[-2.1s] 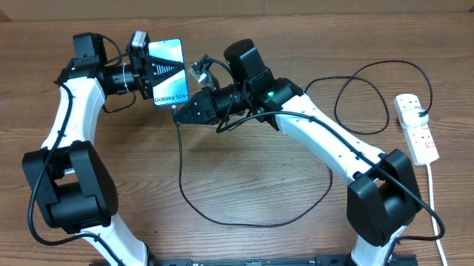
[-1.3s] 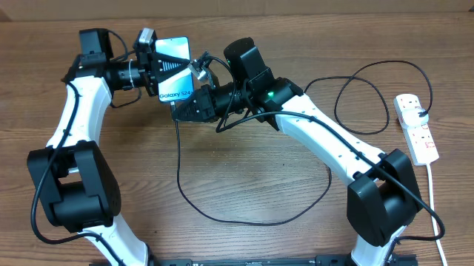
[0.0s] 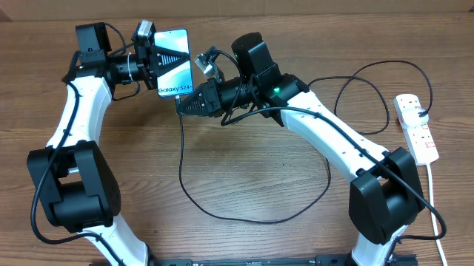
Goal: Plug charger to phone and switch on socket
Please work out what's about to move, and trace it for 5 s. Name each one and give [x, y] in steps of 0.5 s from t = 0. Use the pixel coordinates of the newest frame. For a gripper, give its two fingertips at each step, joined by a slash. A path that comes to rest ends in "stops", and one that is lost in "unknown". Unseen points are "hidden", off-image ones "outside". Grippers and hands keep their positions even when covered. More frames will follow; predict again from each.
Galaxy smartphone with blue screen: [174, 63] [175, 63] [176, 64] [176, 64] [176, 64] [176, 63] [176, 63] [176, 63] [176, 62] [175, 65] [174, 74]
black charging cable: [313, 133] [313, 133] [313, 133] [313, 133] [313, 133] [313, 133] [314, 133] [314, 133] [315, 133] [319, 135] [327, 142]
robot's right gripper: [180, 110]/[180, 110] [180, 110]/[180, 110] [180, 110]/[180, 110] [180, 111]/[180, 111] [181, 110]/[181, 110] [183, 107]/[183, 107] [184, 106]/[184, 106] [185, 105]/[185, 105] [188, 103]/[188, 103] [188, 102]/[188, 102] [212, 124]/[212, 124]

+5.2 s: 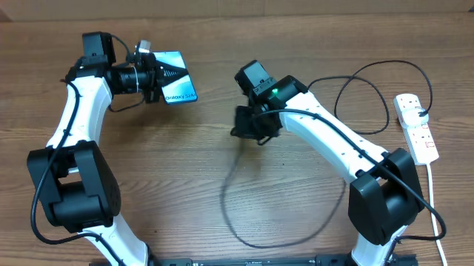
Galaxy smartphone with blue screen: [174, 77] [174, 84] [173, 90] [173, 90] [175, 85] [176, 77] [182, 76] [188, 77] [194, 77] [194, 73] [194, 72]
black charging cable: [330, 144] [336, 147] [341, 149] [341, 149] [341, 149] [336, 143] [329, 140] [324, 140] [319, 139] stops
robot's left gripper: [185, 76]/[185, 76] [183, 86]/[183, 86] [182, 88]/[182, 88] [182, 89]/[182, 89] [186, 84]/[186, 84] [190, 72]/[190, 72] [193, 73]/[193, 73] [199, 72]/[199, 72] [208, 74]/[208, 74] [207, 69]/[207, 69] [207, 69]/[207, 69]
robot's right gripper: [247, 135]/[247, 135] [288, 148]/[288, 148] [283, 151]/[297, 152] [283, 155]/[289, 156] [285, 155]/[285, 155] [243, 143]/[243, 143] [211, 136]/[211, 136] [197, 138]/[197, 138] [193, 134]/[193, 134] [196, 128]/[196, 128] [200, 124]/[200, 124]

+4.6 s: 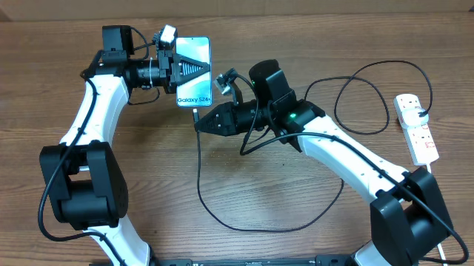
robot's right gripper: [198, 126]/[198, 126] [200, 124]/[200, 124] [200, 124]/[200, 124] [200, 125]/[200, 125] [200, 125]/[200, 125] [200, 124]/[200, 124] [202, 122]/[202, 122] [202, 121]/[202, 122] [203, 120]/[203, 120] [202, 110]/[202, 110] [201, 106]/[202, 107]

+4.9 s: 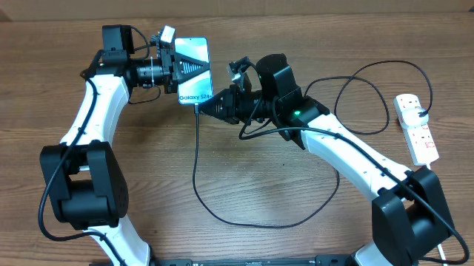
Galaxy smartphone with blue screen: [193, 71] [195, 71] [196, 72] [195, 72] [195, 73] [195, 75] [199, 81] [207, 85] [215, 86] [222, 86] [241, 102]
black charging cable: [317, 136] [317, 136] [317, 136] [317, 136] [317, 136] [317, 136] [317, 138] [318, 139] [319, 139] [319, 139] [324, 145]
robot's left gripper: [207, 68]/[207, 68] [208, 69]/[208, 69] [208, 69]/[208, 69] [208, 69]/[208, 69] [210, 71]/[210, 71] [209, 74]/[209, 74] [208, 76]/[208, 76] [218, 81]/[218, 81] [235, 85]/[235, 85] [232, 88]/[235, 83] [204, 91]/[219, 80]
robot's right gripper: [202, 108]/[202, 108] [199, 103]/[211, 107] [190, 125]/[195, 126] [192, 123]/[192, 123] [191, 124]/[191, 124] [191, 126]/[191, 126] [188, 119]/[194, 121] [214, 92]/[223, 94] [220, 115]/[223, 116] [222, 114]/[222, 114] [243, 128]/[243, 128]

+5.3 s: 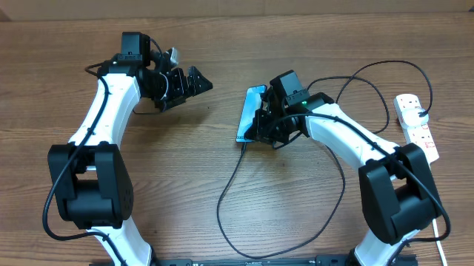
Galaxy smartphone with blue screen: [252, 114] [253, 121] [249, 126] stops
robot's left gripper: [184, 99]/[208, 87] [173, 101]/[200, 89] stops
robot's right gripper: [248, 137]/[248, 137] [251, 147]/[251, 147] [247, 149]/[254, 151] [245, 146]/[259, 150] [300, 116]/[332, 128] [400, 117]/[432, 141] [457, 125]/outside [439, 130]/[461, 159] [431, 130]/[452, 159] [429, 126]/[449, 155] [430, 125]/[450, 154]

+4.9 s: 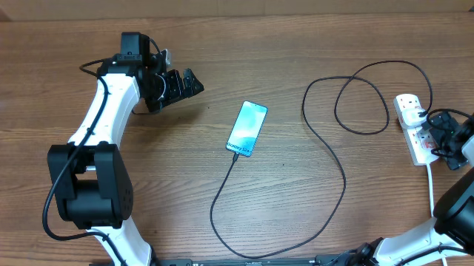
robot's right gripper: [430, 125]/[449, 154] [429, 126]/[449, 154] [428, 127]/[447, 155] [427, 128]/[446, 157] [425, 128]/[446, 155] [423, 129]/[444, 157] [414, 136]/[438, 163] [396, 116]/[422, 142] [376, 112]/[404, 134] stops

